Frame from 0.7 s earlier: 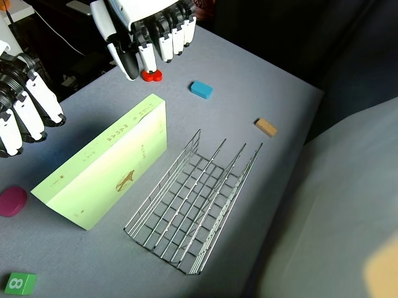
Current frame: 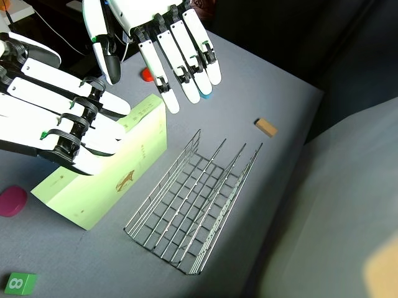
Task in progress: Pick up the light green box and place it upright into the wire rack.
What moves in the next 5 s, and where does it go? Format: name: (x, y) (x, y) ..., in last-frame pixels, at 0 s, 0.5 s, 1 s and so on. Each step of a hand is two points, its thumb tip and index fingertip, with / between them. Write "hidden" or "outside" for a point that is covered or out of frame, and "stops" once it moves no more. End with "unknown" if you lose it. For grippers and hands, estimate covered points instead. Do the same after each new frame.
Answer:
light green box: (107, 161) (107, 161) (107, 161) (107, 161) (107, 161) (103, 160) (103, 155) (121, 147) (147, 139) (160, 150) (167, 162)
left robot hand: (58, 63)/(127, 110) (79, 83)/(152, 117) (96, 102)/(171, 124) (94, 114)/(167, 132) (95, 124)/(155, 140) (99, 129)/(142, 144) (103, 119)/(144, 136) (120, 102)/(166, 120) (144, 92)/(194, 109) (163, 108)/(207, 126) (171, 126)/(211, 143)
right robot hand: (113, 82)/(175, 111) (150, 77)/(209, 98) (182, 72)/(237, 86) (190, 67)/(243, 80) (192, 65)/(246, 77) (193, 64)/(247, 77) (193, 64)/(247, 76) (192, 64)/(246, 77) (192, 65)/(246, 77) (201, 65)/(254, 78) (204, 65)/(256, 78)

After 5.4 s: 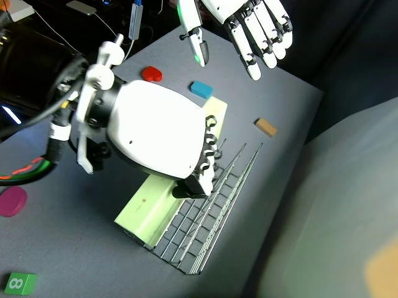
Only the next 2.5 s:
light green box: (172, 172) (173, 180) stops
left robot hand: (175, 140)/(212, 155) (177, 153)/(211, 168) (175, 153)/(213, 168) (171, 145)/(223, 162) (151, 126)/(225, 146) (90, 119)/(167, 146)
right robot hand: (204, 65)/(256, 78) (186, 70)/(239, 86) (171, 77)/(226, 95) (163, 79)/(219, 99) (151, 84)/(207, 105) (144, 86)/(201, 109)

